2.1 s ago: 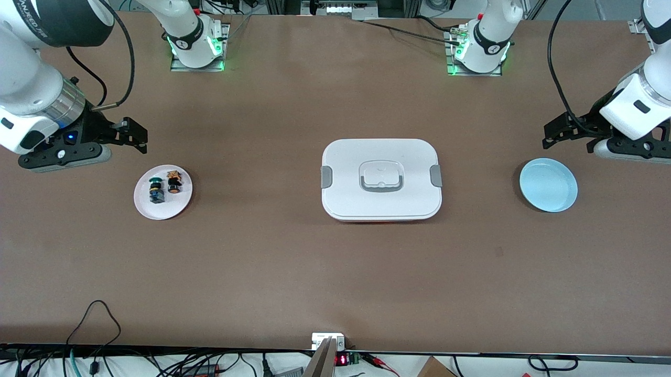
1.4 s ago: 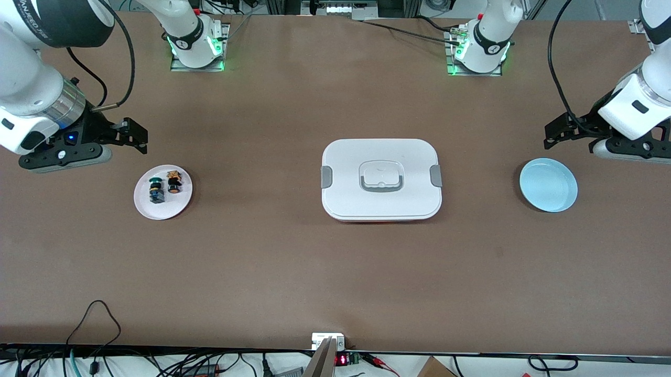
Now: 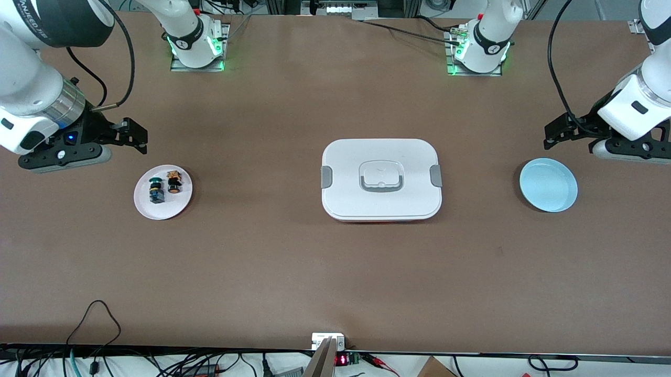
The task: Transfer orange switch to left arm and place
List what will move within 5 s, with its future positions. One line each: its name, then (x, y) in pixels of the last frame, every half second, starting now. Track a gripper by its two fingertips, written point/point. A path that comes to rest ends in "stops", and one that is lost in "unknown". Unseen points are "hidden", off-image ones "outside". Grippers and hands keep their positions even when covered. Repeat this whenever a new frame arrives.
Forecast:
robot's right gripper: (102, 158)/(143, 151) (103, 155)/(145, 147) (125, 151)/(162, 133) (146, 174)/(170, 147) (163, 184)/(172, 155) (166, 189)/(164, 162) (176, 194)/(171, 168) (169, 194)/(166, 169) (170, 193)/(168, 168) (174, 193)/(172, 168) (176, 195)/(175, 171)

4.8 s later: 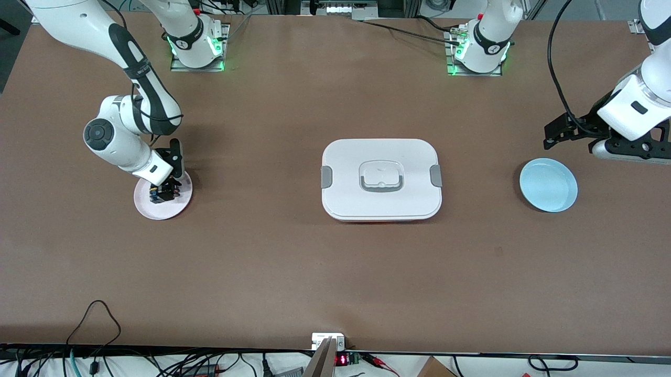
orange switch: (174, 182) (174, 182) (174, 182) (174, 182) (174, 182) (183, 179) (194, 175) (213, 170) (270, 152) (326, 131) (349, 124)
robot's left gripper: (546, 146)/(587, 149) (546, 146)/(587, 149) (546, 146)/(587, 149) (546, 145)/(586, 149) (546, 145)/(586, 149) (546, 145)/(586, 149) (546, 146)/(586, 149) (543, 145)/(584, 149) (525, 140)/(561, 144) (471, 110)/(494, 119) (443, 109)/(447, 114)
robot's right gripper: (176, 195)/(174, 170) (177, 195)/(175, 171) (177, 195)/(175, 171) (178, 194)/(176, 172) (176, 194)/(175, 172) (176, 192)/(175, 174) (174, 195)/(173, 177) (212, 183)/(213, 162) (272, 166)/(276, 141) (330, 143)/(334, 115) (366, 129)/(369, 99)

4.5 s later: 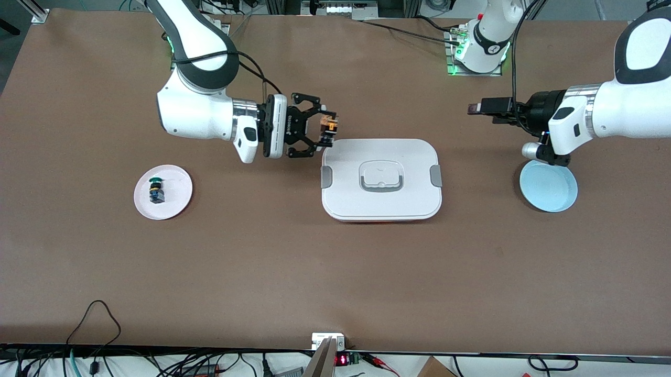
orange switch: (328, 130) (350, 123) (371, 117) (380, 114) (380, 115) (380, 115) (380, 115) (380, 115) (396, 121) (436, 136) (479, 152)
robot's left gripper: (469, 109)/(491, 118) (443, 110)/(445, 115) (411, 112)/(408, 116) (394, 105)/(390, 107) (383, 106)/(381, 107) (381, 109)/(380, 109) (381, 109)/(380, 109) (380, 110)/(379, 110) (395, 114)/(397, 118) (437, 128)/(445, 134) (477, 145)/(489, 151)
robot's right gripper: (332, 142)/(336, 114) (367, 129)/(370, 99) (383, 126)/(386, 96) (384, 125)/(388, 95) (384, 127)/(387, 96) (383, 129)/(386, 99) (382, 130)/(385, 98) (370, 142)/(375, 101) (303, 156)/(307, 115) (206, 172)/(213, 134) (158, 158)/(177, 128)

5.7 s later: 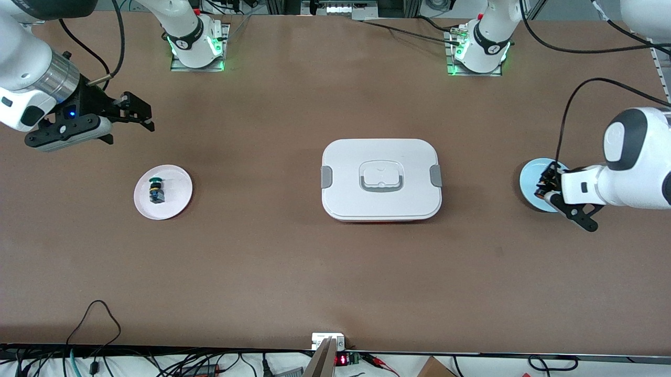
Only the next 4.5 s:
orange switch: (544, 185) (559, 192) (560, 192) (552, 190) stops
robot's left gripper: (543, 177)/(554, 186) (562, 180)/(570, 191) (565, 183)/(570, 195) (558, 183)/(561, 194) (554, 180)/(556, 192) (555, 173)/(560, 197) (578, 164)/(591, 192) (563, 159)/(589, 181) (544, 156)/(581, 166) (553, 149)/(594, 150)
robot's right gripper: (113, 141)/(151, 129) (101, 151)/(142, 141) (101, 151)/(142, 143) (94, 152)/(136, 146) (90, 154)/(133, 147) (87, 158)/(130, 152) stops

